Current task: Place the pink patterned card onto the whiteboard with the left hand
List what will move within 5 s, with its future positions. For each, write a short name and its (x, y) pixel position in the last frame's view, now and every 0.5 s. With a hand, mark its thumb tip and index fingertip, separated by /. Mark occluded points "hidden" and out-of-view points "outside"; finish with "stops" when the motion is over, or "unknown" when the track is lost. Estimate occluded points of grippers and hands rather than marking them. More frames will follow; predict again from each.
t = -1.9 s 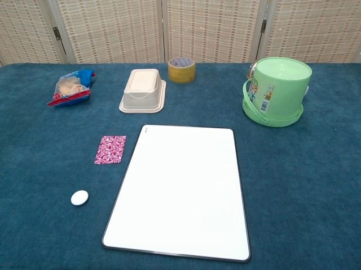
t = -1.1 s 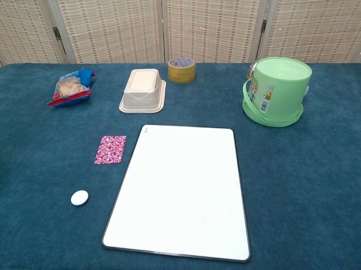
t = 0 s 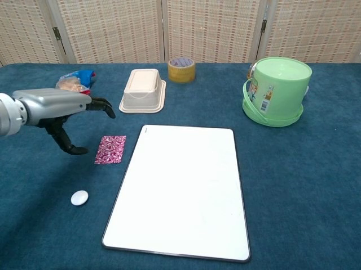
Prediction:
pink patterned card: (111, 150) (111, 150) (111, 150) (111, 150) (111, 150) (112, 150) (118, 145) (145, 151) (167, 163) (171, 167) (171, 167)
left robot hand: (87, 151)/(114, 117) (102, 161)/(126, 127) (101, 164)/(124, 131) (99, 166)/(122, 133) (99, 166)/(121, 135) (101, 166)/(122, 137) (108, 161)/(129, 133) (134, 167)/(158, 138) (151, 173)/(179, 138) (128, 168)/(155, 137) (88, 176)/(115, 150)

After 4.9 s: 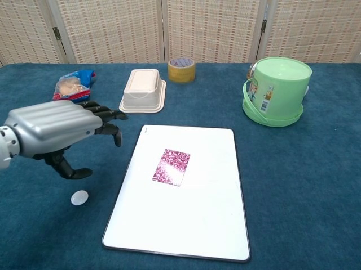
white round magnet: (80, 197) (80, 197) (80, 197) (80, 197) (79, 197) (85, 190) (119, 165) (168, 160) (177, 160) (175, 166) (175, 167)
left robot hand: (91, 172)/(118, 146) (78, 193)/(104, 169) (71, 207)/(93, 186) (73, 208)/(91, 191) (75, 207)/(88, 192) (80, 198)/(93, 184) (113, 173)/(126, 159) (164, 168)/(174, 154) (172, 167)/(182, 155) (165, 156)/(185, 128) (81, 99)/(98, 62)

